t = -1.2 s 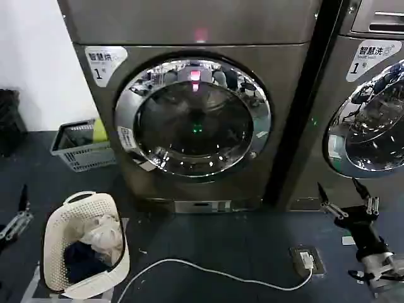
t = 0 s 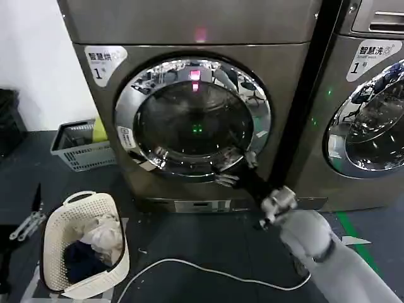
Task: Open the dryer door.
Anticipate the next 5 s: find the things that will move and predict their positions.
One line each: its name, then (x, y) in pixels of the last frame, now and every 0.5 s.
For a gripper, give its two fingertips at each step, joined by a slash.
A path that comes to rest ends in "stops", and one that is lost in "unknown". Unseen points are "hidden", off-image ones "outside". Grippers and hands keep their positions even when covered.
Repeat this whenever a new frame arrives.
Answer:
round chrome-rimmed glass dryer door: (193, 118) (193, 118) (193, 118) (193, 118) (194, 118) (195, 118) (193, 122) (191, 126) (192, 136) (196, 150) (201, 162)
left gripper: (40, 183)/(0, 183) (39, 183)/(0, 183) (39, 183)/(0, 183) (38, 185)/(0, 185) (37, 184)/(0, 184) (36, 186)/(0, 186) (33, 185)/(0, 186) (29, 185)/(0, 186) (41, 177)/(12, 173) (62, 164)/(32, 151) (103, 156)/(73, 137)
right gripper: (203, 159)/(229, 131) (176, 157)/(200, 131) (151, 155)/(175, 130) (138, 151)/(162, 129) (128, 149)/(149, 128) (125, 149)/(141, 128) (124, 163)/(137, 137) (123, 177)/(133, 145) (136, 198)/(140, 162) (159, 224)/(155, 186) (195, 234)/(192, 194)

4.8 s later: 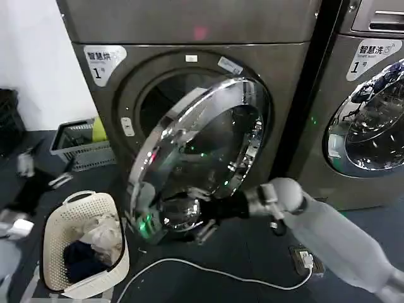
round chrome-rimmed glass dryer door: (198, 158) (207, 169) (220, 179) (253, 191) (347, 150) (351, 162) (346, 152) stops
left gripper: (75, 157)/(44, 138) (145, 155)/(117, 136) (205, 158)/(182, 132) (249, 165)/(232, 138) (299, 175)/(284, 147) (332, 175)/(319, 147) (299, 182)/(292, 155) (244, 187)/(241, 164) (185, 197)/(182, 186) (136, 214)/(131, 208) (113, 222)/(108, 217)
right gripper: (173, 240)/(163, 200) (229, 225)/(235, 184) outside outside outside outside outside outside outside outside outside

